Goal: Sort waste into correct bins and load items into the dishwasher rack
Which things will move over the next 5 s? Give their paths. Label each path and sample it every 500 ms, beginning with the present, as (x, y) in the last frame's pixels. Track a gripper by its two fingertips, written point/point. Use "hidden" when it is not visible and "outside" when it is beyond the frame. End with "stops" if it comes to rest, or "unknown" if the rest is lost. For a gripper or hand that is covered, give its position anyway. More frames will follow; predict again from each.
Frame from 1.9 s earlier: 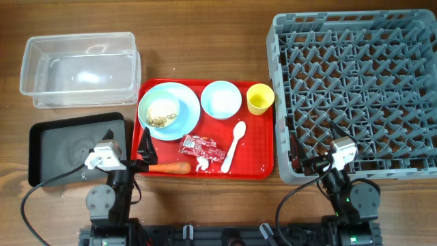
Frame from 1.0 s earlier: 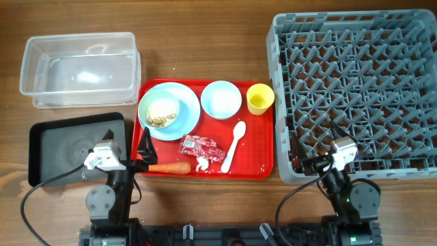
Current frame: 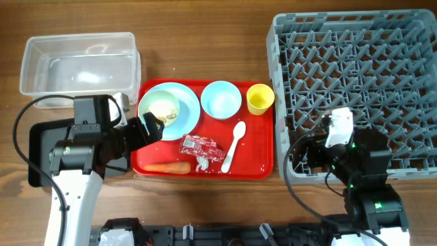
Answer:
red snack wrapper: (202, 148) (202, 148) (203, 148) (203, 146) hidden (102, 82) (102, 82) (102, 83) hidden hidden (100, 83)
crumpled white tissue: (201, 157) (201, 157) (201, 157) (200, 157) (200, 156) (201, 156) (201, 156) (201, 157) hidden (122, 79) (122, 79)
robot's left gripper: (133, 138)/(163, 126) (183, 150)/(210, 134) (202, 147)/(202, 147) (201, 142)/(204, 140) (200, 139)/(200, 139) (108, 69)/(108, 69) (125, 90)/(134, 82) (193, 151)/(212, 150) (188, 122)/(188, 122) (95, 65)/(113, 51) (166, 105)/(184, 101)
robot's right gripper: (290, 132)/(322, 124) (309, 131)/(343, 138) stops

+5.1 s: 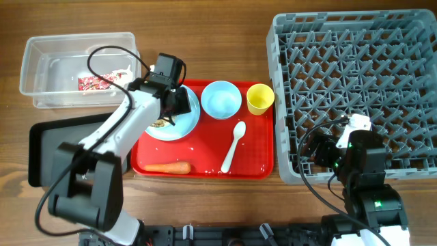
green bowl: (159, 109) (157, 116) (112, 125) (108, 125) (102, 121) (95, 117) (149, 128) (203, 139) (214, 144) stops
rice and peanut food scraps: (161, 113) (158, 122) (111, 128) (100, 143) (106, 142) (109, 139) stops
yellow cup: (260, 98) (260, 98) (260, 98) (260, 98) (260, 98) (260, 98) (260, 98) (260, 98) (260, 98) (260, 98) (251, 99)
white plastic spoon: (234, 146) (234, 146) (234, 146) (234, 146) (234, 146) (234, 146) (234, 146) (234, 146) (242, 148) stops
robot's left gripper: (168, 108)/(186, 105) (176, 113)/(176, 113) (129, 108)/(129, 108) (109, 112)/(109, 112) (102, 107)/(102, 107) (88, 108)/(88, 108) (109, 107)/(109, 107) (217, 139)/(217, 139) (236, 109)/(255, 113) (242, 92)/(256, 93) (245, 101)/(245, 101)

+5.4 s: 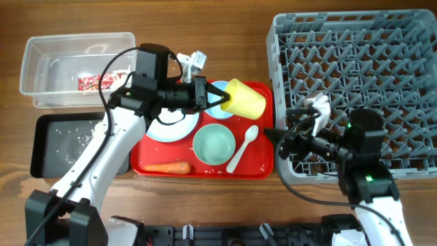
yellow cup: (244, 99) (247, 106) (250, 100) (251, 100) (248, 103) (303, 88) (384, 94) (423, 106) (418, 109) stops
light blue bowl: (221, 100) (221, 100) (221, 100) (221, 100) (221, 100) (221, 100) (221, 100) (221, 100) (222, 100) (223, 99) (336, 8)
robot's left gripper: (229, 98)/(229, 97) (234, 104)/(234, 104) (235, 105)/(235, 105) (236, 105)/(236, 105) (234, 104)/(236, 103) (172, 117)/(180, 112) (154, 121)/(164, 116) (153, 123)/(164, 118) (146, 127)/(167, 116) (119, 136)/(138, 119) (119, 137)/(138, 119)
robot's right gripper: (266, 129)/(288, 112) (258, 132)/(262, 102) (250, 120)/(256, 101) (251, 115)/(259, 90) (251, 118)/(256, 99) (276, 107)/(294, 102) (383, 85)/(408, 97) (418, 94)/outside (301, 56)/(333, 54) (238, 100)/(244, 99) (375, 2)/(375, 2)

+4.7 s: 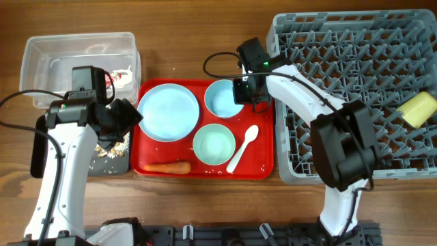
green bowl: (214, 144) (214, 144) (214, 144) (214, 144) (214, 144) (254, 122) (374, 59) (389, 42) hidden (352, 60) (352, 60)
light blue bowl: (224, 98) (336, 8) hidden hidden (399, 65) (399, 65) (399, 65) (395, 64) (393, 69) stops
robot's right gripper: (242, 98)/(242, 98) outside outside (384, 62)/(411, 68) (232, 120)/(254, 111) (238, 127)/(238, 127) (429, 18)/(430, 18) (394, 49)/(394, 49) (342, 49)/(384, 51) (236, 118)/(271, 116) (225, 139)/(254, 152)

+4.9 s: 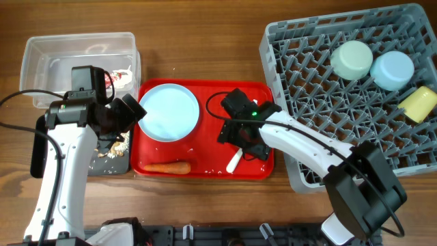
white plastic spoon: (242, 148) (237, 147) (255, 138) (305, 121) (297, 132) (291, 131) stops
light blue plate: (168, 113) (168, 113) (168, 113) (168, 113) (168, 113) (168, 113) (202, 95) (271, 47) hidden (333, 62) (333, 62)
robot's left gripper: (115, 138)/(141, 114) (115, 138)/(141, 114) (115, 139)/(141, 115) (115, 139)/(141, 115) (115, 139)/(141, 115) (115, 139)/(141, 115) (115, 139)/(141, 115) (115, 139)/(141, 114) (115, 138)/(141, 113) (115, 139)/(141, 114) (163, 166)/(184, 139)
robot's right gripper: (226, 141)/(255, 152) (234, 144)/(239, 147) (236, 124)/(239, 125) (303, 114)/(306, 114) (278, 102)/(312, 98) (188, 114)/(211, 106) (220, 115)/(225, 115) (278, 65)/(278, 65) (367, 49)/(367, 49) (285, 73)/(321, 65) (305, 90)/(342, 96)

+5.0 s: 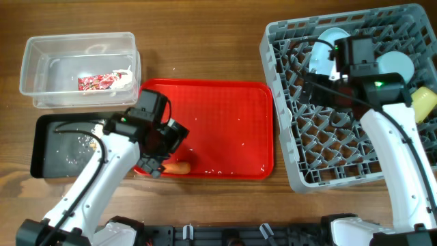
orange carrot: (168, 167) (169, 165) (171, 156) (145, 147) (119, 138) hidden (109, 135) stops
robot's left gripper: (163, 166)/(184, 139) (172, 173)/(188, 144) (172, 160)/(179, 148) (162, 153)/(167, 147) (69, 154)/(70, 144) (123, 133)/(140, 118) (115, 139)/(152, 132) (99, 172)/(139, 169) stops
robot's right gripper: (305, 90)/(342, 96) (312, 92)/(349, 100) (312, 93)/(349, 101) (312, 94)/(349, 101) (312, 94)/(349, 101) (293, 87)/(327, 90) (307, 97)/(342, 99) (318, 125)/(357, 123) (323, 135)/(366, 130) (305, 128)/(342, 122) (305, 128)/(342, 122)

